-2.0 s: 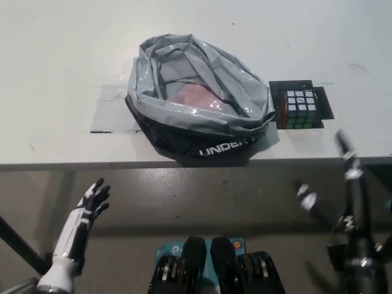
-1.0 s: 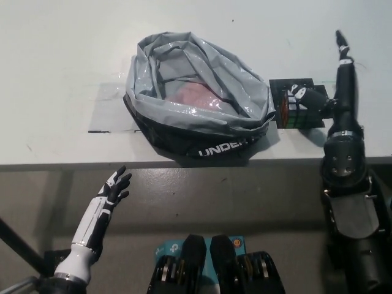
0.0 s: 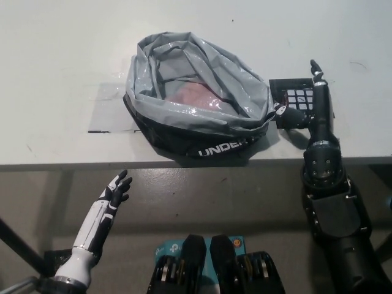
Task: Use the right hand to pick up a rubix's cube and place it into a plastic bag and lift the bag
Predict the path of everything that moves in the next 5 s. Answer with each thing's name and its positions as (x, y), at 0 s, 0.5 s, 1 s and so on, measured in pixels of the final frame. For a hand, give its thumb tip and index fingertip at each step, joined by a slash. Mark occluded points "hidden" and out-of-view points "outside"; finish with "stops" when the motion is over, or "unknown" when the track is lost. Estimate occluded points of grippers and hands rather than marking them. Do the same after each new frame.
Rubik's cube: (298, 109) (297, 108) (297, 108) (297, 107) (299, 104) (297, 101) (292, 104) stops
left hand: (128, 197)/(126, 171) (127, 197)/(126, 171) (127, 195)/(126, 170) (127, 193)/(126, 168) (127, 191)/(126, 167) (127, 189)/(126, 164) (127, 187)/(125, 162) (127, 187)/(124, 161) (127, 188)/(124, 162) (124, 200)/(121, 175) (123, 205)/(120, 179)
right hand: (275, 105)/(312, 60) (275, 107)/(310, 67) (278, 108)/(314, 69) (278, 112)/(313, 75) (280, 109)/(314, 76) (302, 94)/(314, 85) (301, 86)/(316, 70) (276, 59)/(321, 26) (228, 76)/(275, 16) (243, 88)/(286, 32) (249, 24)/(328, 0)

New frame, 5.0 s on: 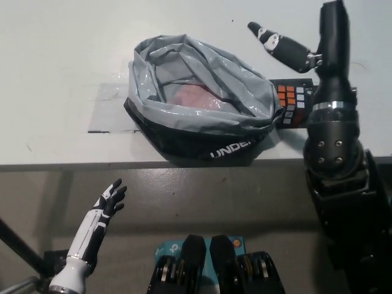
left hand: (123, 205)/(120, 179) (123, 206)/(120, 181) (122, 208)/(120, 183) (121, 208)/(119, 183) (121, 208)/(119, 182) (121, 206)/(119, 181) (122, 205)/(119, 180) (123, 202)/(120, 177) (122, 199)/(120, 174) (122, 197)/(119, 173) (121, 195)/(119, 171)
right hand: (249, 24)/(328, 0) (265, 45)/(331, 0) (290, 64)/(345, 13) (285, 63)/(341, 12) (278, 90)/(321, 40) (276, 97)/(312, 57) (272, 87)/(307, 47) (255, 75)/(297, 37) (255, 86)/(295, 48) (264, 103)/(297, 63) (268, 113)/(301, 72)

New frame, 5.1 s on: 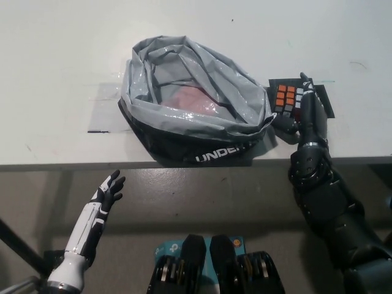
Rubik's cube: (287, 105) (291, 102) (296, 97) (298, 94) (315, 79) (329, 47) (318, 5) (232, 24) (222, 52) (219, 57) (225, 110)
left hand: (121, 195)/(119, 171) (121, 194)/(118, 170) (120, 193)/(117, 169) (119, 192)/(115, 167) (118, 194)/(115, 170) (118, 195)/(115, 171) (118, 198)/(115, 173) (119, 200)/(116, 175) (121, 201)/(118, 175) (130, 204)/(126, 177) (138, 206)/(135, 179)
right hand: (268, 115)/(301, 73) (273, 105)/(305, 74) (287, 86)/(303, 74) (297, 75)/(308, 74) (327, 61)/(338, 70) (350, 34)/(355, 42) (342, 0)/(351, 0) (242, 7)/(254, 5) (217, 37)/(229, 22) (210, 46)/(223, 9) (198, 59)/(209, 20)

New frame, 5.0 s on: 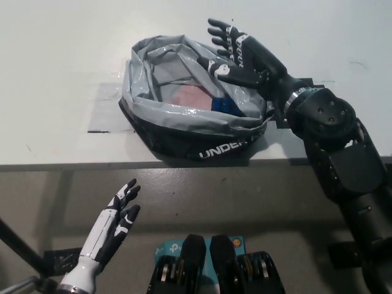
Rubik's cube: (225, 110) (225, 110) (225, 110) (225, 110) (224, 111) (226, 109) (233, 104) (233, 92) (222, 72) hidden hidden
black and grey plastic bag: (195, 100) (195, 100) (195, 100) (194, 100) (194, 100) (199, 98) (208, 90) (207, 74) (199, 49) (204, 18) (201, 1)
left hand: (138, 206)/(135, 179) (138, 208)/(135, 181) (137, 208)/(135, 181) (135, 205)/(132, 178) (133, 205)/(130, 178) (133, 205)/(130, 177) (135, 204)/(130, 175) (137, 202)/(130, 172) stops
right hand: (198, 59)/(209, 20) (216, 62)/(227, 16) (227, 73)/(246, 25) (222, 91)/(241, 45) (217, 101)/(237, 59) (230, 102)/(251, 69) (253, 82)/(273, 66) (261, 49)/(281, 40) (254, 5)/(277, 0) outside outside

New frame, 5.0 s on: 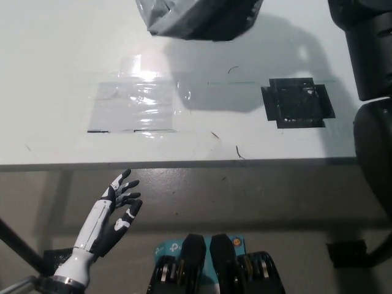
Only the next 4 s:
black and grey plastic bag: (201, 1) (191, 27) (186, 62) (197, 79) (206, 80) stops
left hand: (141, 200)/(130, 170) (133, 199)/(130, 170) (130, 204)/(132, 175) (132, 208)/(133, 179) (133, 209)/(134, 180) (134, 209)/(135, 181) (137, 191)/(137, 162) (140, 175)/(140, 148) (134, 212)/(134, 188)
right hand: outside outside (224, 17)/(247, 0) (237, 42)/(265, 14) outside outside outside (325, 116)/(391, 77) (307, 215)/(352, 158)

